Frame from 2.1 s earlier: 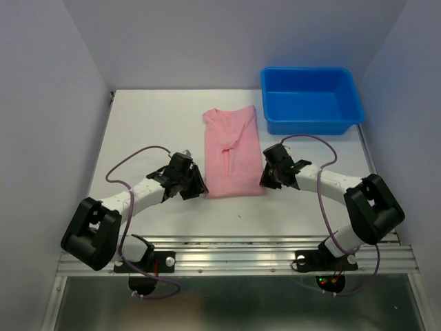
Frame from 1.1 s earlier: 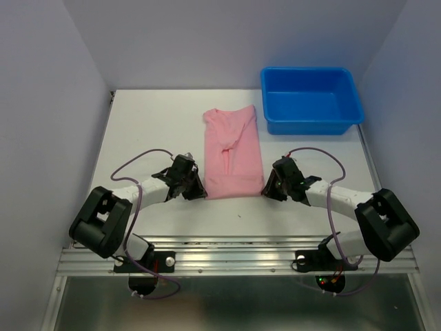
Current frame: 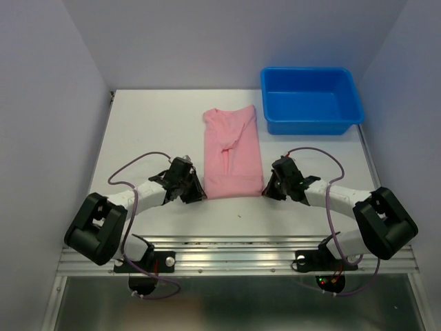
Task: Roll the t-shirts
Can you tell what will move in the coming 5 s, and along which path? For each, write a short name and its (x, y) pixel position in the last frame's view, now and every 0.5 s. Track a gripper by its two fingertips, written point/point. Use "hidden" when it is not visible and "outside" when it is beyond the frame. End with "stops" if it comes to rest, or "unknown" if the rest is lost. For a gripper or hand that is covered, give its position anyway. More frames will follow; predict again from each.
robot's left gripper: (202, 198)/(206, 196) (206, 198)/(206, 198) (207, 191)/(207, 191) (206, 183)/(206, 183) (205, 173)/(205, 173) (205, 173)/(205, 173) (201, 192)/(201, 192) (201, 192)/(201, 192) (202, 187)/(202, 187) (202, 180)/(202, 180) (201, 172)/(201, 172)
robot's right gripper: (263, 193)/(263, 193) (263, 193)/(263, 193) (264, 190)/(264, 190) (264, 184)/(264, 184) (262, 179)/(262, 179) (260, 176)/(260, 176) (263, 192)/(263, 192) (263, 194)/(263, 194) (263, 188)/(263, 188) (259, 180)/(259, 180) (259, 172)/(259, 172)

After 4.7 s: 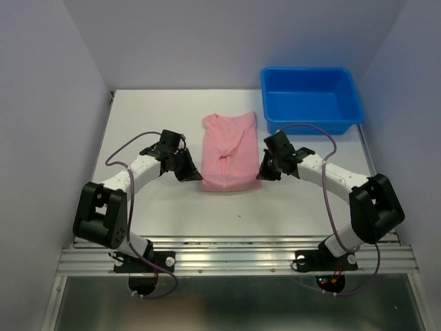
robot's left gripper: (201, 177)/(201, 177) (202, 171)/(202, 171) (202, 168)/(202, 168) (200, 168)/(200, 168) (201, 168)/(201, 168) (201, 167)/(201, 167) (189, 161)/(202, 157) (213, 160)/(213, 160) (213, 170)/(213, 170) (212, 169)/(212, 169) (212, 165)/(212, 165)
robot's right gripper: (258, 177)/(258, 177) (259, 170)/(259, 170) (259, 170)/(259, 170) (258, 169)/(258, 169) (252, 154)/(256, 156) (231, 166)/(231, 166) (236, 165)/(236, 165) (235, 165)/(235, 165) (247, 165)/(247, 165) (255, 163)/(255, 163) (256, 162)/(256, 162)

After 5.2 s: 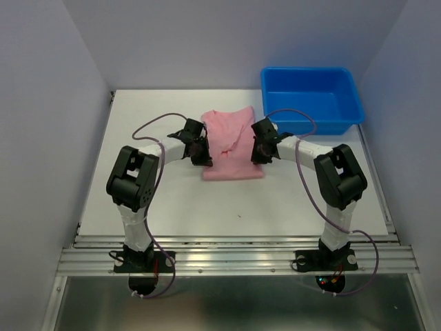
pink t-shirt: (231, 146) (222, 156) (216, 154) (216, 154) (216, 154) (216, 154) (220, 155) (222, 160) stops
robot's left gripper: (212, 165)/(212, 165) (210, 192)/(210, 192) (203, 179)/(203, 179) (216, 174)/(222, 177) (227, 180)/(239, 189) (232, 185)/(234, 186) (239, 185)/(239, 185) (243, 191)/(243, 191) (238, 187)/(247, 193) (232, 178)/(248, 191) (236, 182)/(250, 194)
robot's right gripper: (255, 162)/(255, 162) (251, 161)/(251, 161) (248, 147)/(258, 147) (267, 165)/(284, 171) (275, 175)/(292, 184) (275, 175)/(292, 184) (264, 178)/(281, 189) (248, 172)/(259, 183) (250, 178)/(250, 178) stops

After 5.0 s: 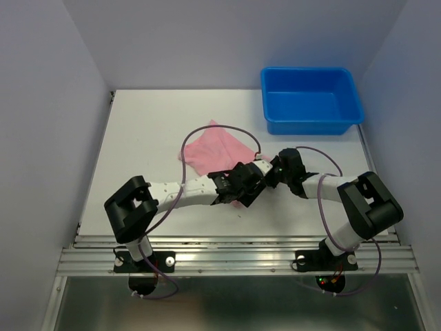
pink t-shirt: (223, 162) (224, 163) (226, 164) (230, 169) (233, 174) (232, 176) (229, 175) (225, 175) (223, 173) (220, 172) (219, 171)
robot's left gripper: (236, 184)/(250, 196) (238, 188)/(247, 196) (245, 196)/(245, 196) (250, 193)/(250, 193) (248, 200)/(248, 200) (248, 203)/(248, 203) (247, 202)/(247, 202) (239, 201)/(247, 201) (228, 190)/(238, 192) (238, 184)/(238, 184) (238, 186)/(238, 186)
robot's right gripper: (251, 175)/(251, 176) (251, 175)/(251, 176) (250, 174)/(259, 185) (261, 169)/(273, 184) (275, 172)/(278, 175) (270, 182)/(270, 182) (258, 186)/(258, 186) (253, 179)/(253, 179) (250, 177)/(250, 177) stops

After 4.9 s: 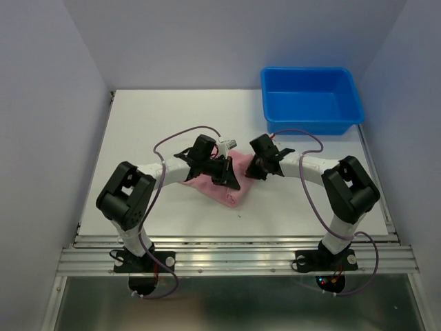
pink t-shirt: (219, 171) (219, 172) (220, 172) (219, 171) (217, 169) (217, 167) (218, 166) (219, 165) (220, 165) (221, 164) (229, 168)
robot's left gripper: (240, 187)/(240, 187) (231, 187)/(231, 187) (230, 188)/(230, 188) (230, 187)/(230, 187) (227, 175)/(227, 175) (225, 190)/(225, 190) stops
robot's right gripper: (247, 175)/(247, 175) (249, 176)/(249, 176) (246, 175)/(246, 175) (236, 191)/(236, 191) (233, 187)/(233, 187) (234, 184)/(234, 184) (247, 167)/(247, 167) (252, 162)/(252, 162) (247, 153)/(247, 153) (249, 156)/(249, 156) (258, 169)/(258, 169)

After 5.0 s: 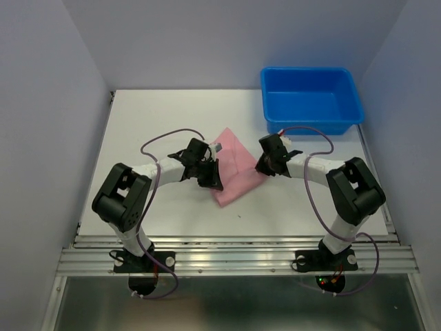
pink t-shirt: (229, 168) (231, 168) (230, 168) (230, 168) (231, 166) (234, 165) (241, 168) (242, 168) stops
robot's left gripper: (223, 188)/(223, 188) (216, 173)/(220, 174) (229, 179)/(239, 187) (232, 189)/(241, 199) (235, 190)/(240, 196) (243, 192)/(243, 192) (247, 195)/(247, 195) (243, 187)/(254, 198) (242, 184)/(254, 201) (241, 187)/(251, 202) (243, 194)/(244, 196)
robot's right gripper: (258, 169)/(258, 169) (260, 159)/(263, 161) (269, 173)/(282, 181) (271, 177)/(285, 188) (271, 178)/(285, 190) (265, 182)/(278, 196) (255, 175)/(265, 188) (258, 181)/(258, 181) stops

